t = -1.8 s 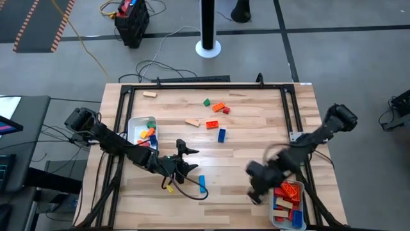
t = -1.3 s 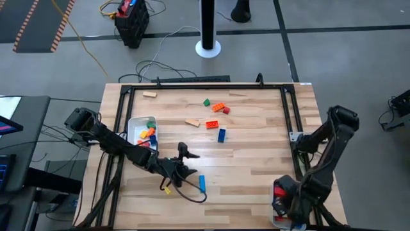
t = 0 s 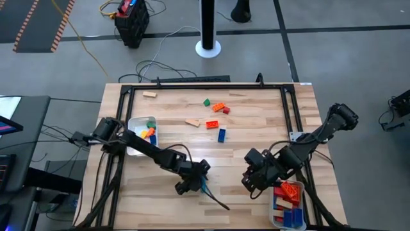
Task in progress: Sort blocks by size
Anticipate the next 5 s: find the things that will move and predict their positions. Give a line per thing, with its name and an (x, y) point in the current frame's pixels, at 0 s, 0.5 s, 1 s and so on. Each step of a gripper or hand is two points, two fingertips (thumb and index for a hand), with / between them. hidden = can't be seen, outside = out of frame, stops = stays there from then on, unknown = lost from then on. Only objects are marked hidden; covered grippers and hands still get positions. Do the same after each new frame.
long light blue block: (203, 184) (204, 184) (209, 168) (213, 156) (214, 157) (213, 160) (212, 164) (234, 180) (247, 189) hidden (278, 208)
robot's left gripper: (207, 181)/(198, 189) (204, 180)/(200, 185) (205, 166)/(204, 170) (212, 150)/(212, 154) (214, 161)/(213, 165) (212, 161)/(211, 166) (212, 162)/(211, 166) (211, 152)/(210, 169) (202, 158)/(200, 171) (202, 154)/(200, 167) (204, 143)/(204, 155)
robot's right gripper: (243, 175)/(248, 169) (242, 174)/(247, 167) (242, 172)/(247, 165) (221, 160)/(225, 152) (212, 161)/(216, 152) (205, 162)/(209, 152) (205, 161)/(207, 155) (216, 166)/(218, 160) (255, 200)/(258, 196) (275, 207)/(282, 201) (274, 193)/(284, 186)

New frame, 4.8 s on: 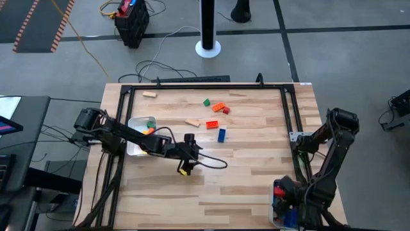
red-orange studded brick: (212, 124) (212, 124) (212, 124) (212, 128) (210, 137) (207, 152) (207, 157) (207, 159) (207, 160) (219, 161) (232, 162)
robot's left gripper: (203, 150)/(201, 162) (206, 131)/(207, 142) (211, 119)/(212, 129) (212, 123)/(212, 128) (213, 130)/(213, 135) (208, 151)/(207, 157) (210, 155)/(209, 161) (209, 157)/(208, 164) (209, 158)/(208, 164) (209, 151)/(208, 164) (200, 151)/(199, 164)
robot's right gripper: (273, 203)/(282, 196) (262, 167)/(272, 159) (239, 151)/(246, 141) (241, 152)/(246, 144) (235, 156)/(238, 147) (214, 163)/(217, 149) (199, 166)/(202, 152) (198, 164)/(201, 150) (198, 164)/(201, 152) (202, 160)/(204, 152) (236, 175)/(237, 169)

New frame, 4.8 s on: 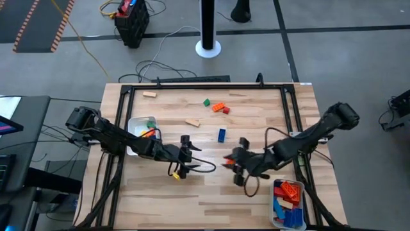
red-orange studded brick: (232, 162) hidden (291, 203) stops
plain wooden block: (192, 123) (192, 123) (192, 123) (192, 123) (192, 123) (192, 124) (194, 126) (202, 138) (205, 146) stops
robot's left gripper: (202, 151)/(201, 165) (199, 145)/(199, 157) (197, 135)/(198, 147) (196, 122)/(197, 133) (196, 119)/(195, 130) (196, 121)/(195, 128) (196, 123)/(196, 126) (206, 135)/(206, 139) (209, 144)/(209, 148) (211, 146)/(211, 150) (211, 142)/(211, 149)
robot's right gripper: (221, 164)/(223, 157) (262, 195)/(265, 189) (276, 198)/(282, 191) (260, 179)/(266, 171) (233, 167)/(236, 158) (234, 168)/(236, 161) (230, 166)/(233, 160) (216, 151)/(222, 143) (208, 149)/(214, 140) (205, 147)/(210, 137) (205, 142)/(207, 139)

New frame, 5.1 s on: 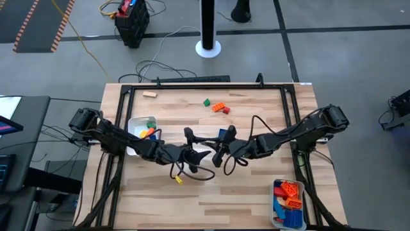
long light blue block: (278, 209) (278, 209) (278, 209) (278, 209) (279, 217) stops
plain wooden block: (208, 146) (226, 155) (258, 181) (290, 207) (286, 206) stops
robot's left gripper: (210, 140)/(211, 150) (207, 140)/(209, 152) (206, 143)/(206, 155) (212, 147)/(212, 160) (210, 147)/(210, 159) (190, 153)/(191, 163) (180, 148)/(181, 158) (178, 149)/(180, 159) (177, 151)/(178, 161) (173, 142)/(175, 153) (176, 128)/(179, 139)
robot's right gripper: (206, 142)/(208, 139) (224, 154)/(225, 151) (262, 192)/(264, 190) (282, 199)/(289, 194) (256, 168)/(262, 162) (223, 150)/(226, 140) (229, 147)/(222, 138) (227, 137)/(218, 130) (227, 137)/(218, 131) (240, 138)/(236, 133) (256, 173)/(256, 166)

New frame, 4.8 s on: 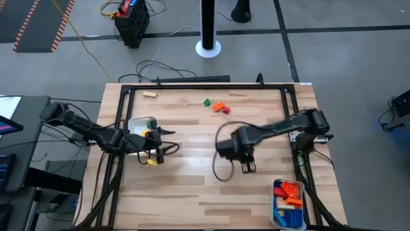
robot's left gripper: (176, 133)/(178, 144) (178, 129)/(181, 139) (188, 126)/(191, 136) (193, 118)/(195, 126) (204, 104)/(207, 112) (205, 98)/(208, 106) (206, 97)/(209, 105) (207, 101)/(209, 106) (206, 101)/(207, 105) (183, 124)/(183, 128) (150, 133)/(152, 137)
robot's right gripper: (247, 158)/(246, 152) (277, 191)/(280, 184) (286, 206)/(293, 197) (266, 172)/(273, 163) (245, 146)/(250, 140) (237, 150)/(241, 143) (236, 150)/(240, 143) (234, 151)/(237, 143) (234, 151)/(237, 143) (233, 145)/(237, 138) (223, 139)/(226, 131)

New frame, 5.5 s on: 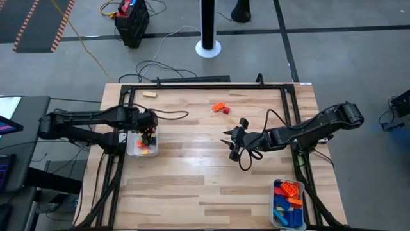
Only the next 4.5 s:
plain wooden block: (149, 94) hidden hidden hidden hidden (149, 94) (149, 94) (150, 95) (157, 98) (188, 111)
human hand on the left: outside outside (119, 228)/(117, 217) (121, 227)/(120, 214) (124, 225)/(125, 210) (126, 222)/(129, 205) (128, 222)/(130, 205) (129, 224)/(130, 208) (133, 227)/(134, 213) outside
robot's left gripper: (146, 124)/(151, 132) (149, 97)/(153, 104) (146, 96)/(147, 103) (154, 99)/(155, 106) (156, 93)/(155, 100) (156, 89)/(154, 96) (154, 93)/(152, 100) (152, 97)/(151, 101) (158, 98)/(158, 100) (191, 108)/(191, 110)

